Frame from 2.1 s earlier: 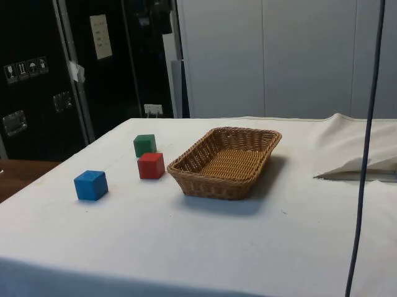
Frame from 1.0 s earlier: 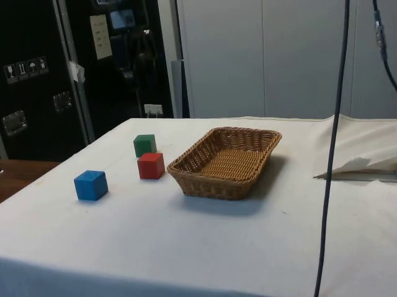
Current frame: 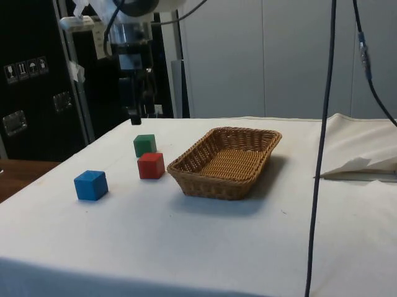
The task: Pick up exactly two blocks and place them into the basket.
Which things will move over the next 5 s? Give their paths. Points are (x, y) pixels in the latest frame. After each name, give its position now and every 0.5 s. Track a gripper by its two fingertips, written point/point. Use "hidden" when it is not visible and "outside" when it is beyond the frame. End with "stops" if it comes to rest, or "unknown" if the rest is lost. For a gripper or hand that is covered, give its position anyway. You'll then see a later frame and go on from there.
red block: (151, 166) (151, 166) (151, 166) (151, 166) (151, 166) (151, 166) (151, 166) (148, 158) (149, 140) (162, 124) (180, 117)
black robot gripper: (136, 123)/(150, 112) (138, 132)/(150, 121) (139, 143)/(152, 131) (139, 154)/(153, 142) (141, 163)/(155, 150) (144, 169)/(155, 157) (146, 172)/(155, 160) (143, 164)/(152, 152) (145, 146)/(154, 135) (158, 130)/(166, 120) (177, 122)/(184, 113)

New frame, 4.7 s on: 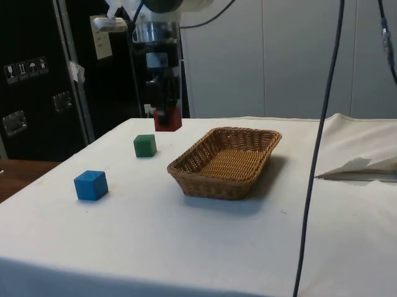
red block: (168, 119) (188, 116) (208, 113) (227, 122) (239, 136) (240, 141) (239, 142) (242, 150) stops
black robot gripper: (164, 124)/(172, 114) (185, 121)/(192, 112) (205, 118)/(211, 109) (226, 128)/(230, 118) (238, 142)/(241, 131) (238, 147)/(242, 136) (238, 148)/(242, 137) (233, 152)/(242, 139) (226, 145)/(238, 132) (214, 132)/(227, 121) (193, 120)/(207, 110)

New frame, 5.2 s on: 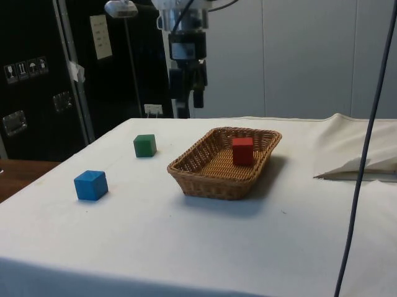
blue block: (91, 185) (91, 185) (91, 185) (91, 185) (91, 185) (91, 185) (91, 183) (91, 176) (92, 167) (104, 149) (124, 138)
black robot gripper: (183, 116)/(198, 106) (154, 122)/(171, 110) (127, 131)/(145, 117) (104, 152)/(125, 136) (83, 170)/(105, 153) (73, 182)/(97, 165) (75, 187)/(97, 170) (78, 181)/(96, 167) (82, 173)/(97, 160) (93, 153)/(108, 142) (114, 142)/(127, 131)

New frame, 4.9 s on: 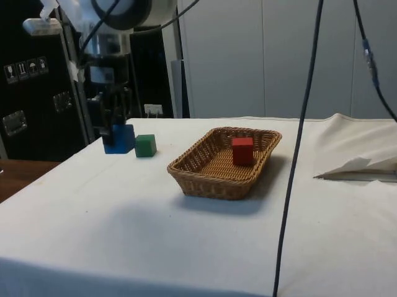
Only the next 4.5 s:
blue block: (118, 139) (144, 135) (169, 134) (194, 138) (214, 148) (222, 159) (223, 163) stops
black robot gripper: (109, 143)/(122, 132) (135, 140)/(148, 129) (160, 138)/(173, 128) (185, 142)/(196, 131) (206, 153)/(215, 140) (213, 162)/(222, 148) (210, 162)/(221, 146) (203, 151)/(215, 137) (188, 130)/(203, 118) (176, 113)/(194, 103)

